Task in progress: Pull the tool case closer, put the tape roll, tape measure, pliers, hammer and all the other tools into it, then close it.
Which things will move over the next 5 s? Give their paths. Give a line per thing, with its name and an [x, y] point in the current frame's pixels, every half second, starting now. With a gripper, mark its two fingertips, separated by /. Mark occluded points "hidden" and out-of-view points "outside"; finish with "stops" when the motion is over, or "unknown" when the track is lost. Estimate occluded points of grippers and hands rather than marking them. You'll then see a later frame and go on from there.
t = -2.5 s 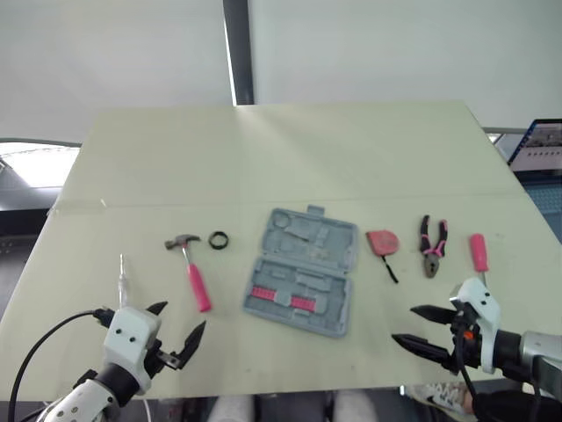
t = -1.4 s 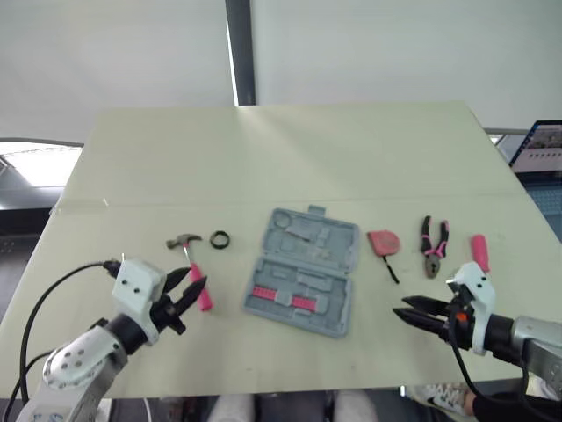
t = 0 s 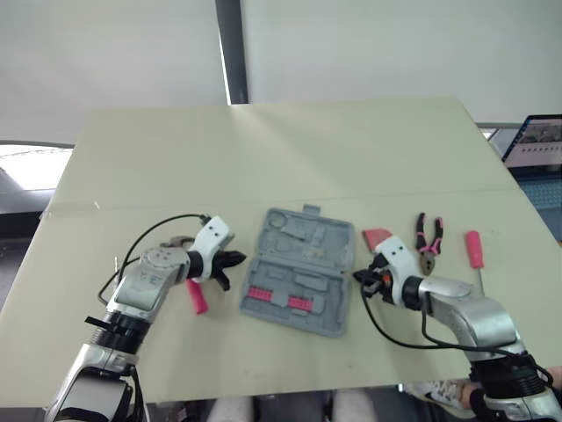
grey tool case: [301, 273] [300, 273] [298, 273] [301, 289] [304, 309] [307, 323] [309, 331] [312, 340] stops
left gripper: [245, 255]/[247, 258] [251, 255]/[253, 258] [257, 256]/[259, 258] [258, 274]/[260, 276] [259, 296]/[260, 299] [260, 311]/[260, 313] [260, 320]/[261, 322] [261, 329]/[262, 331] [253, 320]/[254, 323] [237, 300]/[239, 302] [210, 299]/[222, 317]
right gripper: [353, 273]/[352, 276] [347, 272]/[346, 274] [341, 270]/[340, 272] [343, 284]/[342, 285] [347, 301]/[346, 303] [350, 312]/[349, 314] [352, 319]/[351, 321] [354, 326]/[353, 329] [366, 325]/[365, 327] [384, 318]/[383, 321] [404, 317]/[401, 334]

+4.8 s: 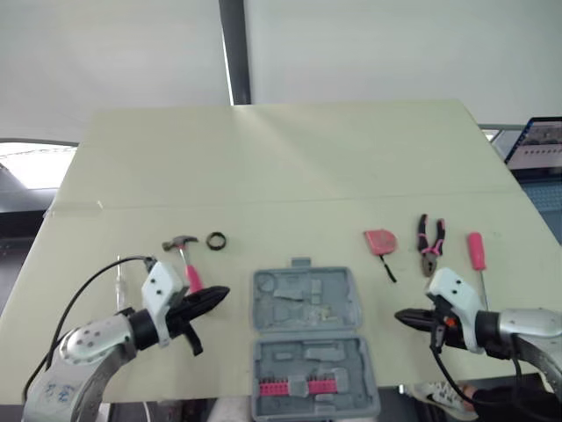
left gripper: [228, 288]/[230, 290] [184, 316]/[211, 356] [180, 325]/[206, 360] [176, 301]/[201, 333] [189, 254]/[209, 282] [211, 243]/[222, 266] [213, 237]/[222, 256] [213, 238]/[221, 250] [212, 239]/[219, 249] stops
right gripper: [395, 314]/[394, 316] [417, 323]/[411, 360] [405, 300]/[397, 343] [391, 287]/[384, 332] [383, 286]/[376, 330] [385, 282]/[378, 326] [395, 281]/[386, 325] [400, 285]/[390, 329] [403, 285]/[391, 328] stops

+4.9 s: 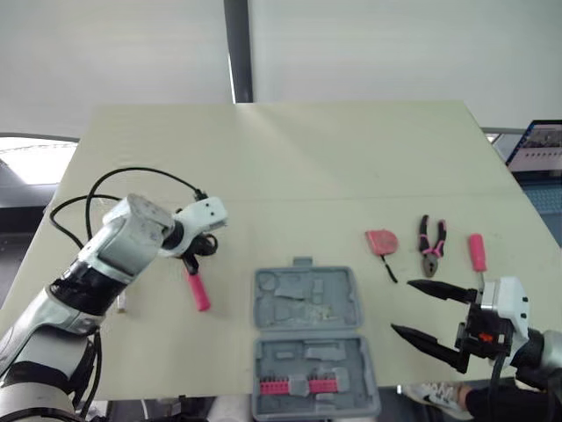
black tape roll: [208, 244] [230, 257] [252, 271] [265, 279] [265, 279] [267, 282] stops
left gripper: [208, 239]/[213, 250] [231, 253]/[235, 263] [254, 268]/[257, 277] [268, 276]/[270, 285] [268, 276]/[270, 285] [270, 265]/[276, 283] [274, 269]/[277, 281] [275, 275]/[277, 284] [275, 280]/[277, 288] [274, 279]/[276, 289] [252, 292]/[261, 309]

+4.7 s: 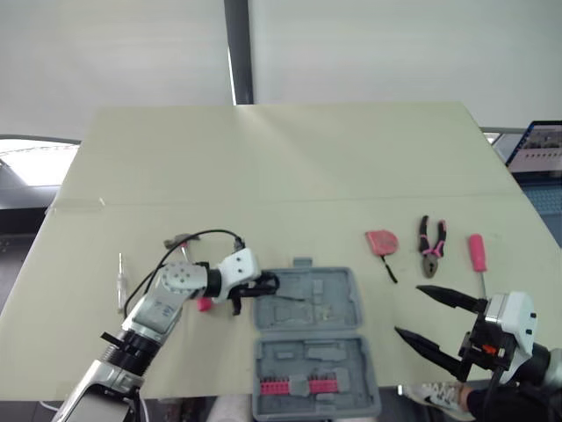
pink tape measure: [382, 244] [382, 244] [382, 244] [382, 244] [382, 244] [382, 244] [382, 244] [382, 244] [382, 250] [382, 258] [385, 277]
left gripper: [273, 278]/[276, 290] [238, 302]/[250, 322] [202, 325]/[225, 355] [177, 343]/[205, 377] [198, 327]/[223, 368] [226, 300]/[249, 346] [227, 296]/[250, 340] [228, 296]/[252, 340] [231, 296]/[254, 342] [235, 297]/[256, 344] [241, 300]/[261, 349]
right gripper: [415, 287]/[393, 327] [411, 294]/[390, 331] [407, 302]/[387, 336] [413, 308]/[392, 341] [420, 302]/[397, 331] [425, 274]/[396, 291] [395, 257]/[371, 266] [386, 257]/[369, 264] [387, 265]/[375, 270] [391, 274]/[383, 279] [396, 296]/[389, 300]

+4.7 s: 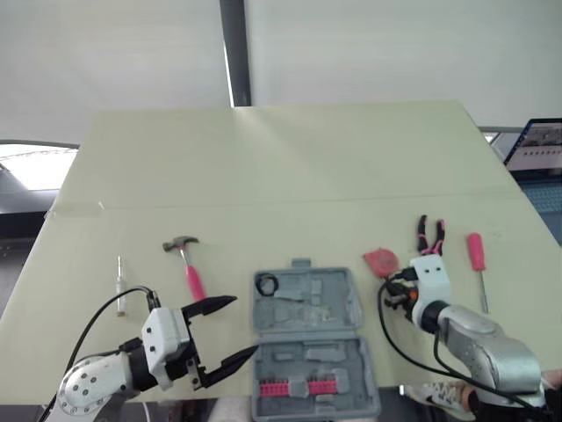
pink tape measure: [382, 264] [387, 289] [393, 315] [393, 327] stops
left gripper: [237, 297]/[259, 345] [244, 302]/[262, 352] [250, 307]/[265, 359] [248, 311]/[262, 364] [245, 314]/[259, 368] [250, 315]/[262, 370] [253, 320]/[260, 377] [252, 328]/[259, 387] [251, 333]/[261, 392] stops
right gripper: [393, 280]/[387, 285] [398, 309]/[391, 314] [402, 338]/[395, 343] [401, 350]/[391, 354] [400, 344]/[372, 357] [408, 346]/[376, 356] [455, 332]/[427, 352] [424, 303]/[418, 344] [402, 304]/[407, 349] [395, 305]/[401, 348] [389, 306]/[395, 346]

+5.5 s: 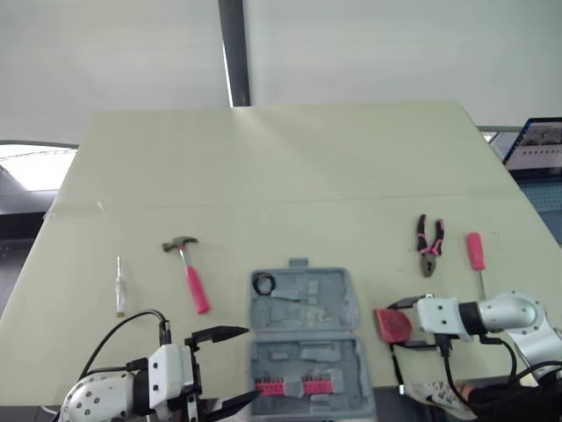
pink tape measure: [393, 326] [386, 307] [368, 290] [345, 284] [333, 285] [328, 280] [326, 280] [327, 283] stops
left gripper: [249, 330]/[263, 389] [244, 320]/[260, 375] [233, 312]/[251, 363] [228, 309]/[248, 357] [229, 313]/[249, 360] [234, 315]/[253, 363] [235, 316]/[256, 365] [236, 316]/[256, 365] [238, 318]/[258, 366] [237, 316]/[256, 364] [235, 313]/[255, 361]
right gripper: [386, 308]/[392, 344] [382, 290]/[385, 323] [365, 274]/[369, 305] [341, 269]/[345, 300] [329, 271]/[334, 301] [325, 267]/[330, 296] [323, 267]/[328, 296] [324, 269]/[328, 298] [325, 267]/[331, 302] [328, 273]/[332, 300] [330, 279]/[334, 297]

